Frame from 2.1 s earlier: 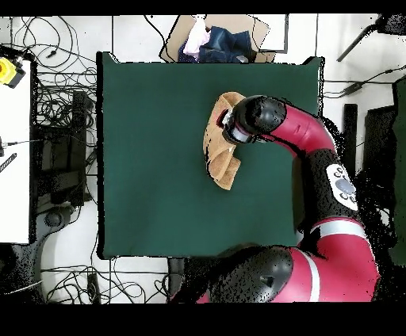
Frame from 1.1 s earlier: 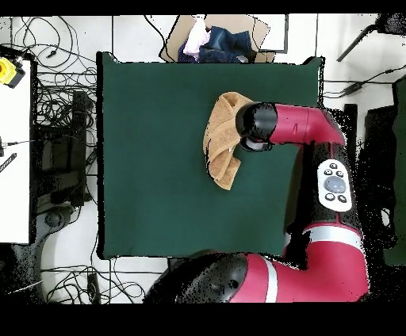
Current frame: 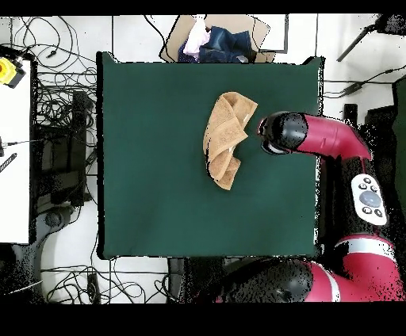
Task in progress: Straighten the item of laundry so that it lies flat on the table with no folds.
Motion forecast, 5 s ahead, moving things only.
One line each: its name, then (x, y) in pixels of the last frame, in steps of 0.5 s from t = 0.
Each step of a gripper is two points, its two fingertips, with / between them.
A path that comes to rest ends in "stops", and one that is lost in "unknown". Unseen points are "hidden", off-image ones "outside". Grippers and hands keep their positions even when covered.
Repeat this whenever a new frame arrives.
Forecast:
gripper: (271, 129)/(281, 132) (269, 130)/(281, 132) (266, 131)/(278, 131) (274, 128)/(286, 128) (284, 126)/(295, 126) (287, 127)/(298, 129) (278, 124)/(289, 127) (271, 122)/(282, 126) (276, 122)/(287, 125) (290, 123)/(302, 125) (291, 121)/(303, 122)

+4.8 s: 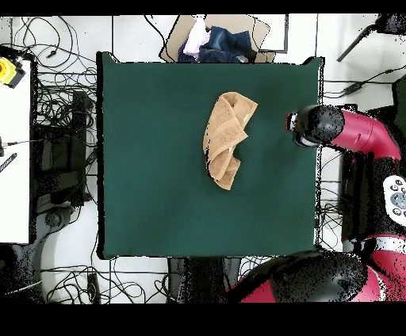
gripper: (293, 123)/(305, 124) (278, 118)/(290, 118) (247, 113)/(259, 111) (238, 113)/(250, 111) (249, 118)/(260, 117) (258, 128)/(269, 126) (261, 130)/(272, 128) (263, 122)/(274, 121) (270, 114)/(281, 113) (277, 115)/(289, 114) (272, 137)/(284, 135)

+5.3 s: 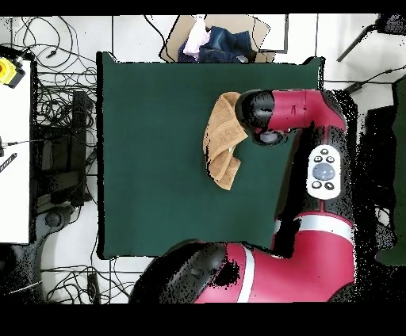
gripper: (272, 134)/(284, 132) (273, 134)/(285, 132) (272, 139)/(284, 136) (270, 137)/(282, 135) (267, 133)/(279, 133) (259, 129)/(271, 129) (250, 129)/(262, 130) (240, 131)/(252, 131) (239, 131)/(251, 132) (238, 131)/(249, 132) (237, 126)/(248, 127)

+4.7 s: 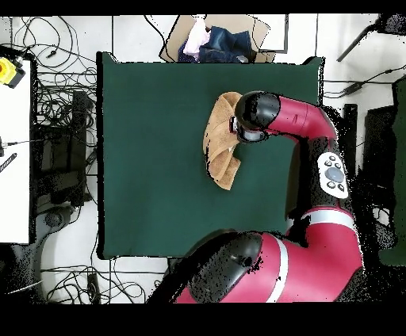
gripper: (237, 130)/(248, 130) (236, 124)/(248, 124) (237, 120)/(248, 121) (237, 120)/(248, 120) (233, 125)/(244, 125) (231, 122)/(242, 122) (231, 121)/(242, 121) (232, 120)/(243, 121) (232, 120)/(243, 121) (235, 120)/(246, 120) (245, 128)/(257, 127)

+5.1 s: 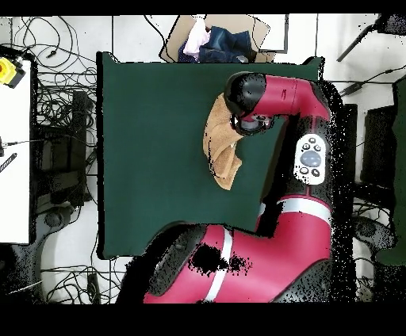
gripper: (247, 131)/(259, 130) (252, 133)/(264, 132) (259, 112)/(271, 111) (259, 99)/(271, 98) (256, 106)/(268, 104) (253, 116)/(264, 114) (255, 118)/(266, 116) (257, 110)/(269, 108) (272, 119)/(284, 118) (295, 133)/(309, 134) (288, 134)/(302, 134)

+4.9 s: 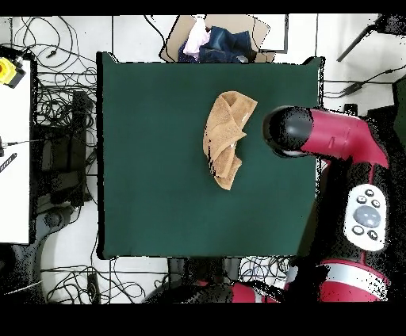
gripper: (291, 133)/(305, 133) (276, 150)/(289, 148) (283, 156)/(297, 155) (283, 161)/(296, 160) (281, 165)/(293, 163) (283, 166)/(296, 164) (285, 159)/(298, 159) (276, 152)/(289, 153) (267, 150)/(279, 151) (260, 143)/(272, 144) (256, 136)/(268, 137)

